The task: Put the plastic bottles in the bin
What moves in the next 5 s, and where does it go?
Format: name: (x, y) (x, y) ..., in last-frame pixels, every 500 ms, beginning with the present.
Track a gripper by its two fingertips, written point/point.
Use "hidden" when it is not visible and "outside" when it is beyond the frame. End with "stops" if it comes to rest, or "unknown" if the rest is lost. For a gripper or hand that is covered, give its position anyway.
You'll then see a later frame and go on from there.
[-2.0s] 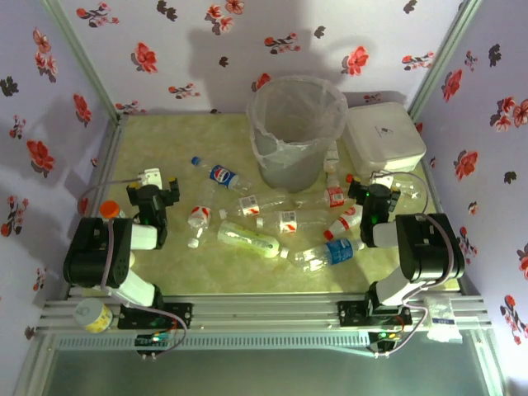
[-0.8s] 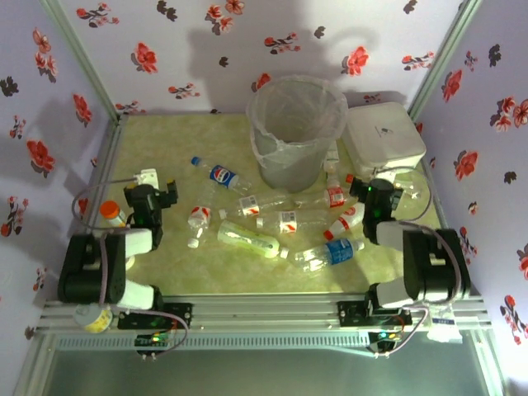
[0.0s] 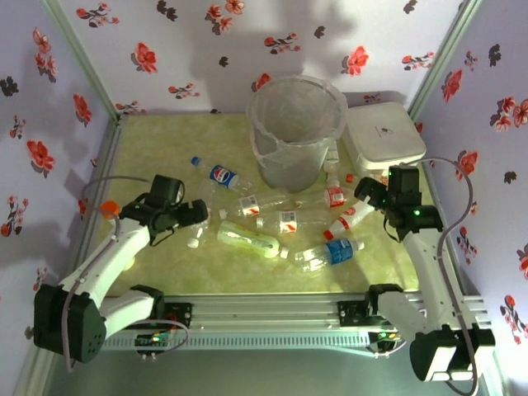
clear bottle with red and white label: (201, 213) (200, 211) (205, 192) (229, 165) (257, 163) (265, 153) (279, 133) (293, 112) (295, 116) (296, 123) (297, 130)
robot's left gripper: (174, 220)/(201, 212) (186, 227)/(207, 221) (186, 212)/(202, 207) (228, 189)/(242, 190) (242, 185)/(255, 190) (241, 179)/(263, 190) (214, 190)/(241, 186) (204, 214)/(230, 203) (200, 205)/(225, 193) (205, 191)/(230, 179) (217, 191)/(241, 180)
robot's right gripper: (365, 188)/(394, 203) (356, 171)/(381, 184) (322, 161)/(344, 166) (260, 158)/(283, 157) (259, 145)/(281, 145) (268, 132)/(284, 132) (306, 65)/(325, 65) (292, 87)/(310, 85) (288, 109)/(312, 108) (303, 95)/(333, 95) (326, 149)/(356, 151)

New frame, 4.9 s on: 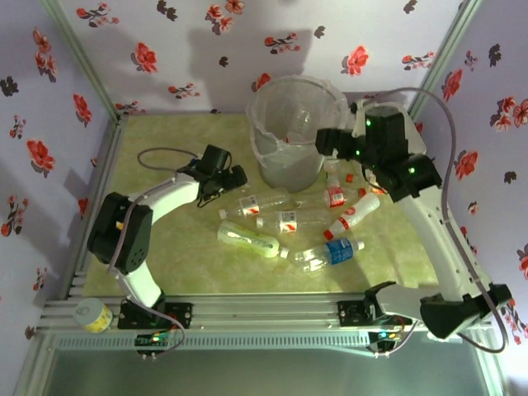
Pepsi bottle with blue cap: (222, 174) (224, 175) (221, 164) (234, 162) (250, 163) (254, 165) (261, 145) (242, 151) (211, 161) (190, 142) (182, 141)
robot's left gripper: (216, 189)/(240, 178) (223, 189)/(242, 179) (219, 181)/(232, 176) (219, 167)/(232, 166) (238, 179)/(249, 186) (242, 181)/(252, 188) (229, 171)/(251, 185) (218, 200)/(243, 207) (168, 186)/(195, 177) (185, 128)/(209, 129) (183, 139)/(207, 141)
robot's right gripper: (323, 134)/(353, 135) (334, 169)/(364, 172) (330, 158)/(359, 162) (292, 134)/(318, 135) (252, 124)/(277, 124) (252, 128)/(264, 128) (270, 95)/(281, 95) (320, 45)/(325, 47) (312, 97)/(324, 100) (316, 155)/(337, 161) (329, 167)/(350, 173)

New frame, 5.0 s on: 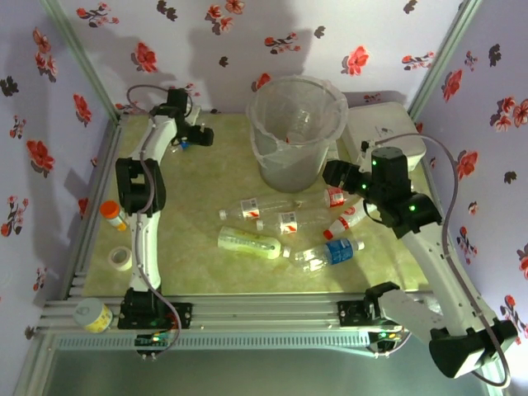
Pepsi bottle with blue cap: (182, 141) (186, 148) (194, 156) (197, 159) (224, 155) (257, 165) (267, 136) (278, 107) (291, 95) (296, 107) hidden
robot's left gripper: (183, 139)/(208, 142) (177, 123)/(203, 129) (179, 160)/(202, 165) (188, 168)/(199, 169) (231, 164)/(242, 168) (261, 176)/(269, 180) (266, 175)/(274, 180) (243, 167)/(263, 175) (211, 202)/(237, 205) (210, 217)/(236, 221) (221, 201)/(245, 212)
robot's right gripper: (329, 167)/(350, 173) (329, 170)/(351, 177) (334, 175)/(359, 182) (330, 165)/(355, 172) (270, 150)/(300, 146) (267, 133)/(288, 133) (260, 135)/(271, 136) (281, 78)/(293, 78) (315, 27)/(331, 28) (298, 81)/(311, 83) (287, 97)/(308, 101)

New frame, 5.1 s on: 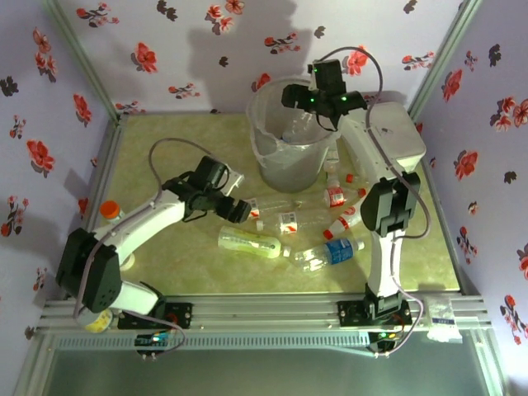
clear bottle with red and white label: (257, 208) (257, 208) (257, 202) (257, 196) (258, 192) (263, 192) (271, 187) (302, 161) (321, 101) (308, 106) (295, 122)
robot's left gripper: (224, 199)/(246, 211) (241, 197)/(259, 214) (247, 203)/(258, 217) (247, 198)/(256, 210) (242, 188)/(253, 198) (248, 191)/(259, 199) (241, 184)/(263, 201) (226, 178)/(250, 194) (221, 197)/(245, 208) (214, 215)/(239, 220) (215, 224)/(239, 225)
robot's right gripper: (288, 97)/(311, 101) (317, 103)/(346, 106) (332, 170)/(358, 176) (334, 179)/(357, 188) (302, 174)/(320, 185) (275, 175)/(289, 184) (284, 170)/(292, 176) (316, 139)/(328, 139) (334, 72)/(348, 74) (310, 82)/(321, 85) (295, 104)/(310, 109)

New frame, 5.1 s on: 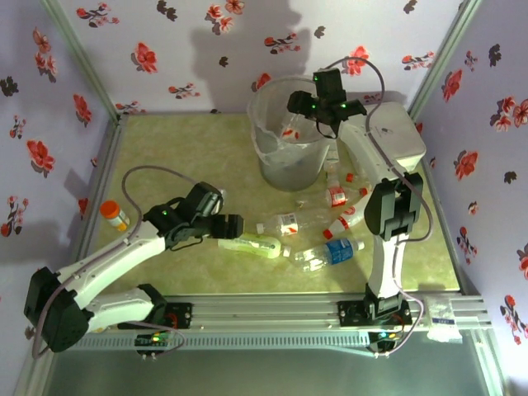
clear bottle with red and white label: (293, 125) (287, 126) (281, 128) stops
yellow-green bottle with white cap: (252, 243) (252, 243) (252, 243) (253, 242) (254, 239) (252, 236) (242, 226) (240, 220) (240, 215) (253, 191) (270, 188)
robot's left gripper: (215, 225)/(239, 226) (217, 228)/(241, 229) (218, 244)/(240, 232) (227, 245)/(242, 226) (229, 239)/(240, 224) (231, 229)/(240, 219) (218, 214)/(241, 201) (228, 242)/(252, 228) (235, 234)/(251, 225) (241, 208)/(257, 208) (259, 202)/(272, 205)
robot's right gripper: (294, 104)/(311, 109) (304, 89)/(328, 96) (328, 117)/(355, 124) (334, 155)/(360, 163) (338, 177)/(363, 187) (316, 184)/(340, 191) (316, 186)/(340, 194) (318, 186)/(343, 194) (318, 186)/(342, 194) (303, 168)/(321, 177) (288, 166)/(305, 175)

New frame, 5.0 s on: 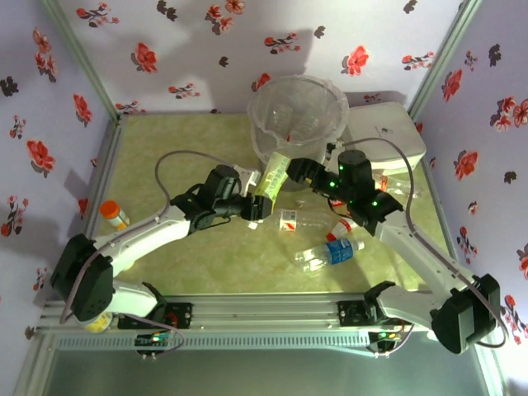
yellow-green bottle with white cap: (270, 187) (275, 190) (294, 163) (322, 96) (311, 93) (297, 123) (293, 136) stops
robot's left gripper: (259, 202)/(272, 205) (266, 206)/(277, 210) (265, 202)/(284, 211) (247, 200)/(269, 208) (236, 204)/(260, 209) (237, 206)/(261, 211) (242, 206)/(266, 212) (268, 201)/(287, 219) (305, 241)/(319, 265) (306, 255)/(319, 276) (307, 255)/(316, 271)
robot's right gripper: (288, 166)/(305, 175) (274, 170)/(288, 176) (284, 159)/(297, 163) (338, 66)/(353, 72) (308, 81)/(323, 86) (300, 92)/(320, 101) (309, 86)/(332, 95) (335, 132)/(360, 139) (360, 175)/(385, 187) stops

